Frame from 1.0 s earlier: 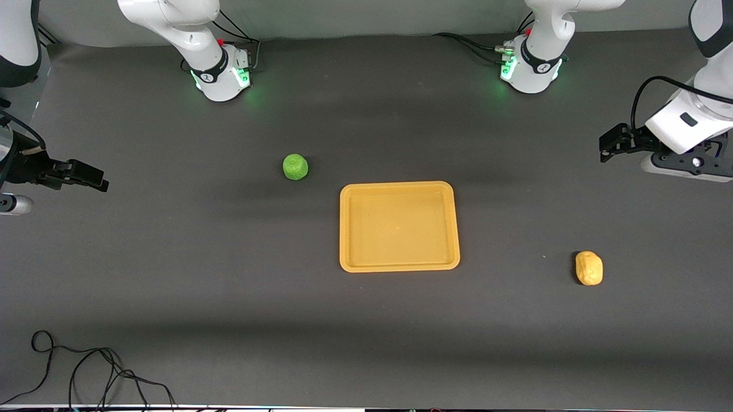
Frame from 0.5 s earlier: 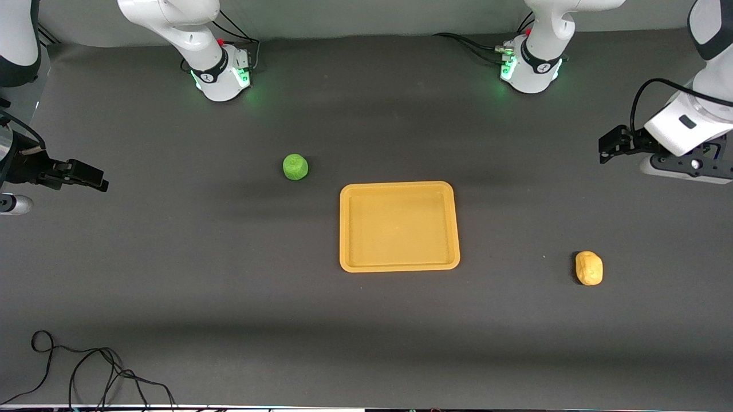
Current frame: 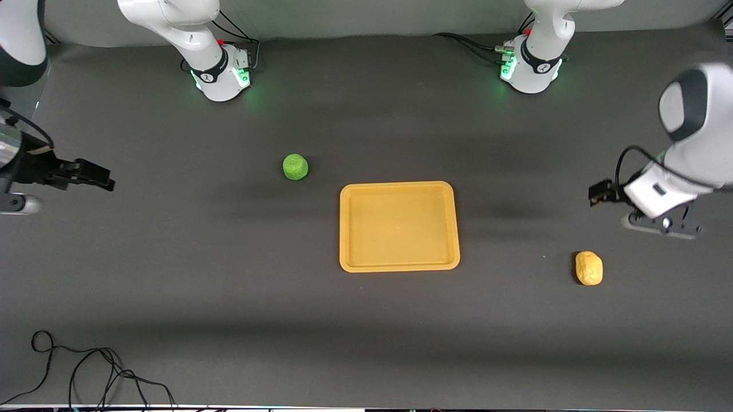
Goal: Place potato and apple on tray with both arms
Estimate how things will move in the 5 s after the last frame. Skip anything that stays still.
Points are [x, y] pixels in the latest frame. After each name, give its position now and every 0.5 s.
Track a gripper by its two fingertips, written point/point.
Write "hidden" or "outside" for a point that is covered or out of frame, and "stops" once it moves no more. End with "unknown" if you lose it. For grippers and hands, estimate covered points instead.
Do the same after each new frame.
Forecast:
green apple: [295, 167] [295, 167] [295, 167] [295, 167] [295, 167] [295, 167] [295, 167] [295, 167] [283, 162] [271, 147] hidden
yellow potato: [589, 268] [589, 268] [581, 267] [562, 266] [482, 243] [444, 228] [438, 224] stops
robot's left gripper: [594, 202]/[635, 209] [585, 247]/[620, 255] [574, 258]/[603, 267] [559, 263]/[577, 267] [473, 242]/[491, 243] [430, 223]/[448, 221] [427, 224]/[456, 221] [489, 233]/[524, 229] [596, 211]/[641, 215] [614, 194]/[662, 202] [620, 177]/[669, 185]
robot's right gripper: [70, 186]/[112, 187] [158, 166]/[198, 163] [243, 129]/[279, 129] [250, 108]/[284, 107] [269, 134]/[300, 133] [283, 157]/[311, 157] [282, 169]/[309, 170] [287, 171]/[306, 172] [267, 165]/[288, 168] [259, 147]/[284, 150] [321, 193]/[348, 196]

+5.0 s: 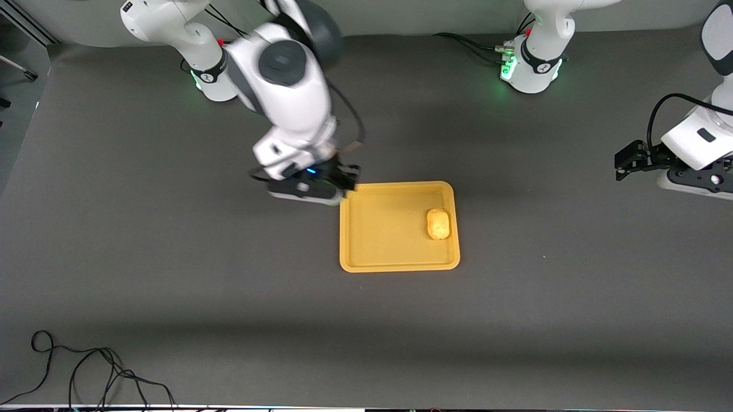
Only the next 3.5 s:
robot's right gripper: [317, 191]/[343, 194] [381, 209]/[405, 213] [385, 231]/[406, 235] [382, 236]/[402, 239] [374, 221]/[407, 228] [307, 184]/[348, 191] [173, 177]/[215, 181] [83, 182]/[124, 185]

